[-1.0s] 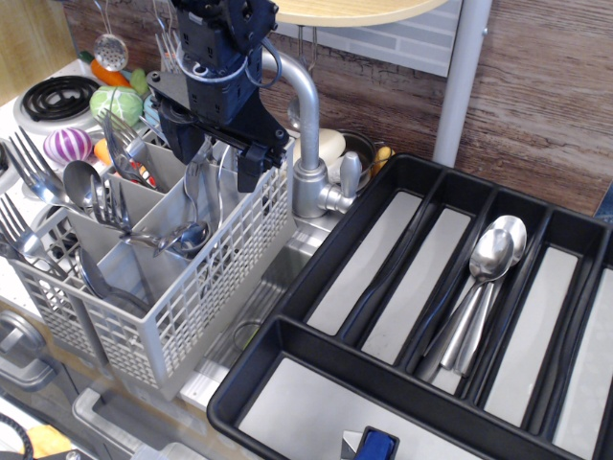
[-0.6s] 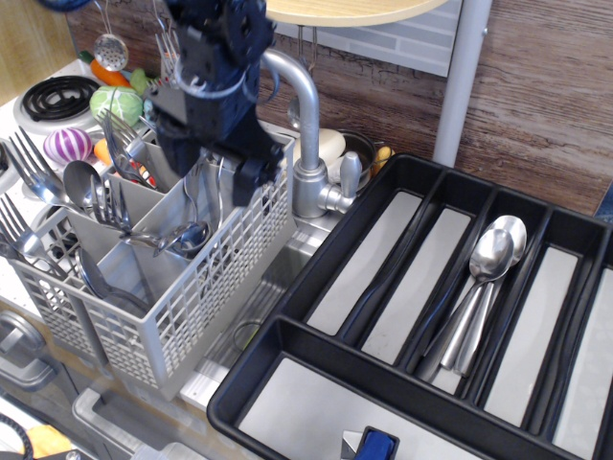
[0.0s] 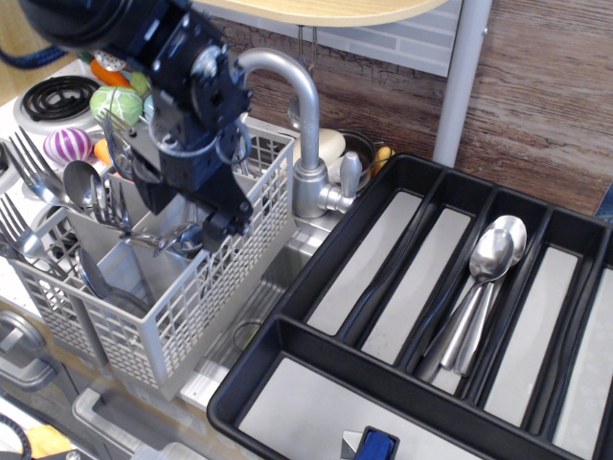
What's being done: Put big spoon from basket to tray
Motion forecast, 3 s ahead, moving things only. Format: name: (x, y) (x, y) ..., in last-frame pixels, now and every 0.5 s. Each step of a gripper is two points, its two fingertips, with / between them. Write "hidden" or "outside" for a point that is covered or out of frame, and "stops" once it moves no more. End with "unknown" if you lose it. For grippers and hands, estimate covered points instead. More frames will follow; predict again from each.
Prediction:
big metal spoon: (184, 266) (184, 266) (184, 266) (207, 184) (301, 105) (381, 120) (438, 186)
black robot gripper: (156, 213)/(211, 250) (153, 224)/(187, 249) (149, 236)/(164, 247) (187, 144)/(196, 149) (287, 48)/(296, 53) (357, 52)/(369, 58) (413, 117)/(427, 123)

